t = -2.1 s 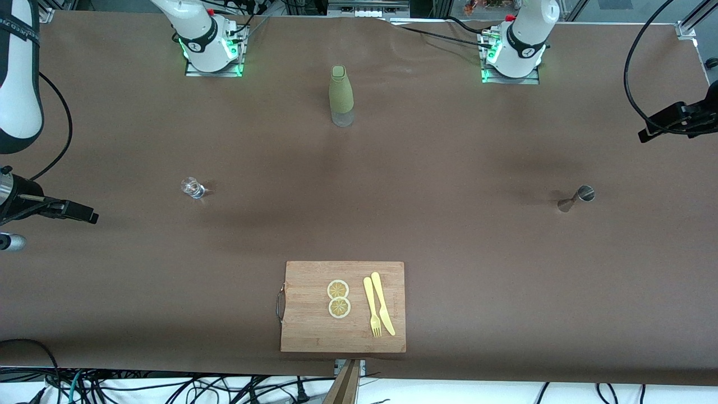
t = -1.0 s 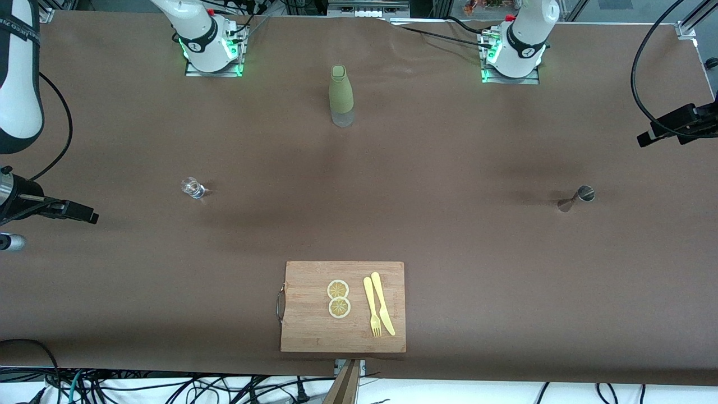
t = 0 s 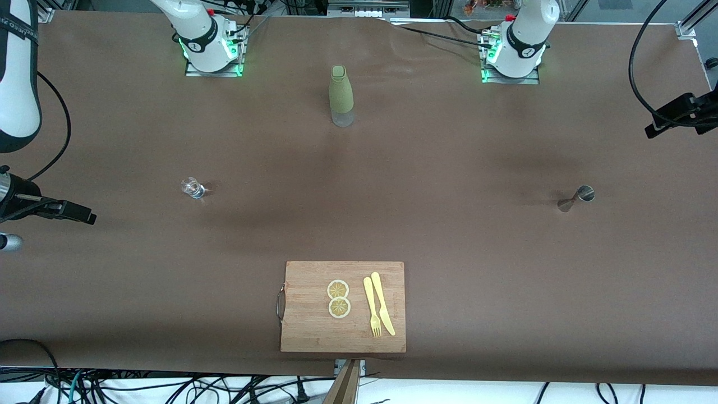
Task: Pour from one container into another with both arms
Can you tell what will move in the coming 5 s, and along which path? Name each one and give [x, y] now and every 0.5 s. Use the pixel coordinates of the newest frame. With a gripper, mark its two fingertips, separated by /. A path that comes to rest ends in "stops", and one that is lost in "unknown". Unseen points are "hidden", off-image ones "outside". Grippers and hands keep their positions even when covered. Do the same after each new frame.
robot's left gripper: [648, 134]/[693, 130] [632, 150]/[676, 146] [646, 159]/[687, 165] [651, 169]/[681, 187] [642, 173]/[657, 200] [618, 180]/[622, 211] [594, 187]/[595, 217] [582, 189]/[583, 217] [571, 186]/[570, 214] stops
robot's right gripper: [54, 215]/[92, 220] [49, 215]/[88, 218] [50, 213]/[90, 215] [67, 215]/[107, 214] [85, 217]/[123, 210] [95, 225]/[129, 212] [98, 230]/[131, 215] [135, 234]/[159, 213] [142, 227]/[157, 199] [155, 217]/[163, 187] [165, 207]/[170, 177]

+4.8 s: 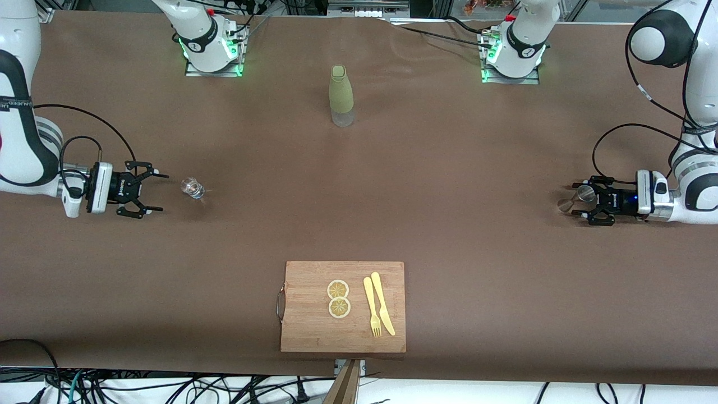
metal jigger: [577, 199] [577, 199] [577, 199] [577, 199] [577, 199] [580, 199] [582, 199] [584, 199] [571, 204] [514, 217] [439, 223]
robot's left gripper: [573, 187]/[572, 212] [568, 188]/[567, 209] [568, 188]/[568, 209] [568, 187]/[568, 207] [570, 187]/[569, 207] [567, 193]/[567, 200] [571, 196]/[571, 202] [578, 198]/[578, 204] [566, 200]/[565, 207] [504, 218]/[503, 225] [434, 222]/[432, 229]
robot's right gripper: [163, 208]/[169, 178] [173, 208]/[178, 179] [182, 207]/[186, 178] [188, 205]/[191, 177] [193, 205]/[196, 176] [199, 205]/[201, 177] [202, 205]/[204, 177] [204, 203]/[207, 179] [206, 204]/[208, 182] [208, 202]/[210, 183] [211, 198]/[212, 186]

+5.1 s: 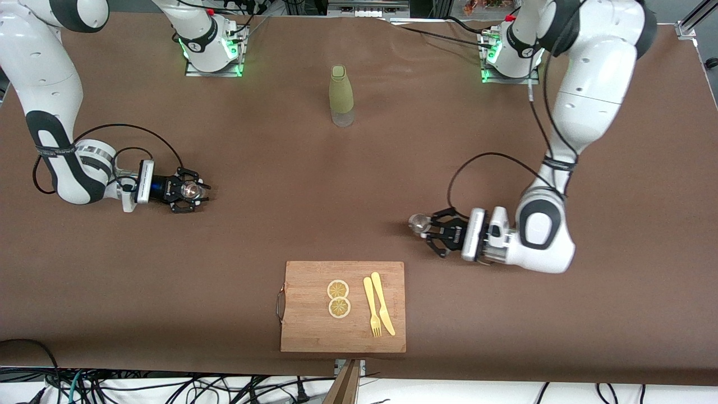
small clear glass: [192, 192] [197, 198] [213, 209] [227, 215] [241, 220] [258, 223] [270, 224] [277, 224] [285, 224] [290, 223] [293, 220]
metal jigger: [418, 224] [355, 218] [319, 207] [318, 212] [316, 215] stops
robot's left gripper: [412, 221]/[410, 229] [356, 213]/[356, 221] [322, 202]/[323, 209] [322, 208]/[323, 215] [322, 212]/[323, 219] [320, 212]/[321, 219] [318, 211]/[319, 218] [318, 214]/[320, 221] stops
robot's right gripper: [212, 198]/[213, 187] [217, 203]/[218, 193] [236, 215]/[236, 204] [250, 224]/[250, 212] [263, 224]/[263, 213] [281, 228]/[281, 217] [292, 230]/[292, 218] [302, 230]/[303, 219] [304, 230]/[306, 219] [309, 227]/[310, 216] [312, 225]/[313, 214]

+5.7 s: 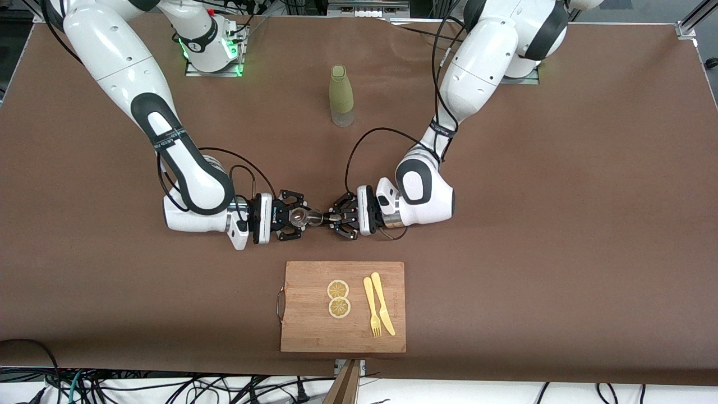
small clear glass: [298, 217] [298, 214] [298, 212] [299, 210] [301, 209] [301, 209] [294, 211] [277, 213] [250, 207] [223, 201] [210, 202]
metal jigger: [315, 219] [315, 219] [314, 219] [314, 219] [314, 219] [314, 219] [317, 219] [347, 217] [425, 207] [503, 198] [539, 207]
robot's left gripper: [322, 216]/[322, 223] [321, 216]/[322, 223] [321, 216]/[321, 223] [320, 216]/[320, 223] [320, 216]/[320, 223] [320, 216]/[320, 223] [319, 215]/[320, 222] [341, 219]/[341, 226] [428, 213]/[426, 220] [500, 194]/[497, 200] [534, 200]/[533, 206]
robot's right gripper: [316, 220]/[316, 209] [314, 214]/[314, 205] [311, 211]/[312, 202] [311, 209]/[312, 200] [312, 208]/[314, 199] [313, 208]/[314, 199] [306, 212]/[307, 203] [291, 215]/[291, 206] [261, 207]/[259, 197] [240, 200]/[238, 191] [228, 203]/[226, 194]

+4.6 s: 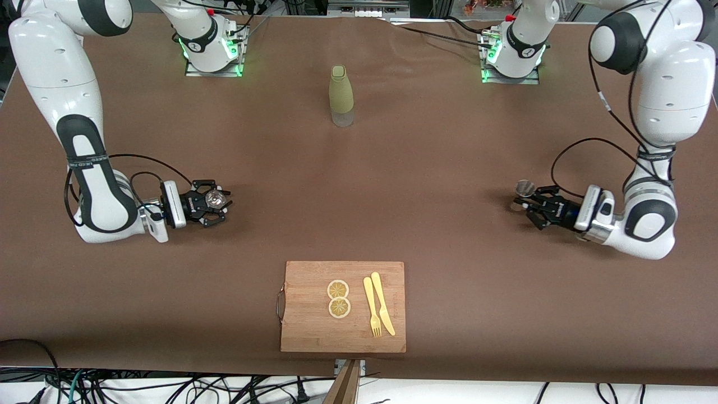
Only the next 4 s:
metal jigger: [522, 195] [543, 213] [546, 224] [544, 226] [549, 227] stops
robot's left gripper: [515, 193]/[513, 199] [538, 209]/[538, 216] [539, 225]/[540, 232] [537, 225]/[538, 232] [540, 226]/[541, 234] [546, 223]/[548, 237] [565, 222]/[571, 252] [605, 228]/[615, 260] [633, 222]/[643, 257]
robot's right gripper: [236, 200]/[234, 191] [227, 205]/[224, 195] [223, 207]/[221, 195] [215, 216]/[210, 189] [180, 226]/[178, 198] [131, 234]/[136, 202] [109, 212]/[132, 187] [85, 159]/[126, 147] [33, 135]/[83, 129]

